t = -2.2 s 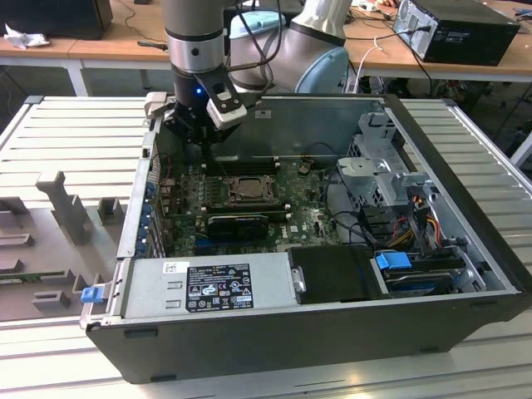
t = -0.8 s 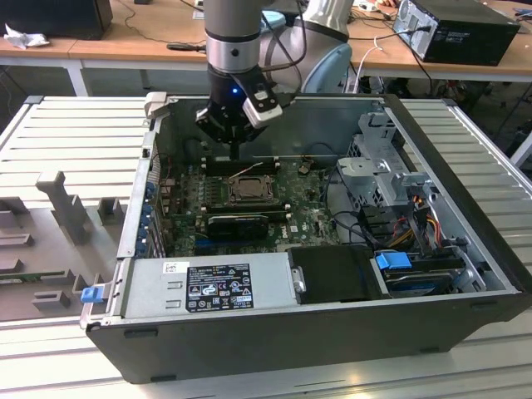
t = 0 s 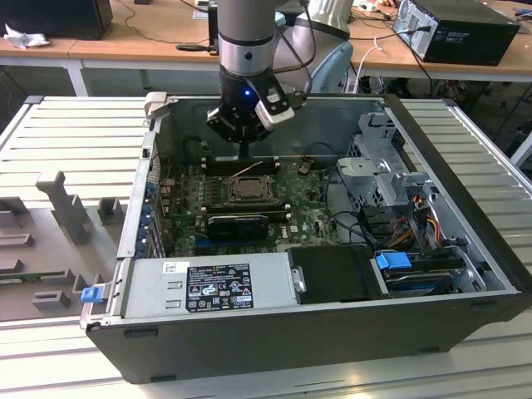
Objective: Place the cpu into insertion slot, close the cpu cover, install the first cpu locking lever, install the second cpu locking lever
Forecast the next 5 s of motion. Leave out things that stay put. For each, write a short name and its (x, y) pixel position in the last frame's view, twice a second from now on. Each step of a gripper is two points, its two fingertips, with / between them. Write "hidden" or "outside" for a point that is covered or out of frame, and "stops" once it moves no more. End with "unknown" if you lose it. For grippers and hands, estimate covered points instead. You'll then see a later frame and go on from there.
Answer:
gripper: (244, 159)/(243, 159) (247, 161)/(247, 161) (248, 164)/(248, 164) (249, 164)/(249, 164) (251, 165)/(250, 165) (252, 167)/(251, 167) (255, 169)/(255, 169) (256, 171)/(256, 171) (256, 173)/(256, 173) stops

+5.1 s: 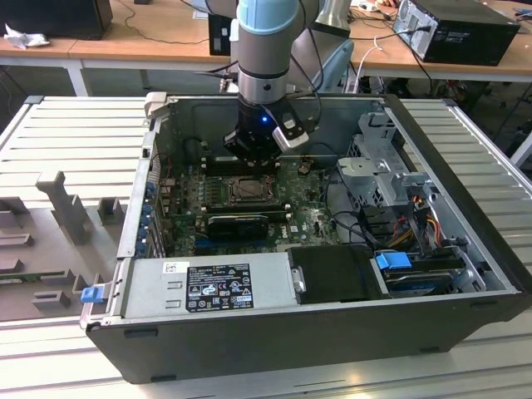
gripper: (257, 177)/(256, 177) (257, 175)/(257, 175) (257, 170)/(257, 170) (257, 171)/(257, 171) (258, 172)/(257, 172) (258, 172)/(257, 172) (258, 169)/(258, 169) (259, 160)/(259, 160) (260, 163)/(259, 163) (261, 174)/(261, 174) (262, 179)/(262, 179)

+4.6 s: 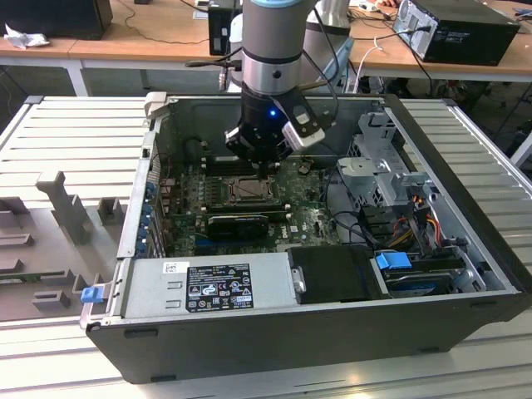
gripper: (262, 177)/(261, 177) (262, 178)/(261, 178) (261, 184)/(261, 184) (260, 194)/(260, 194) (249, 197)/(248, 197) (245, 201)/(245, 201) (240, 202)/(240, 202) (236, 204)/(236, 204) (232, 206)/(232, 206) stops

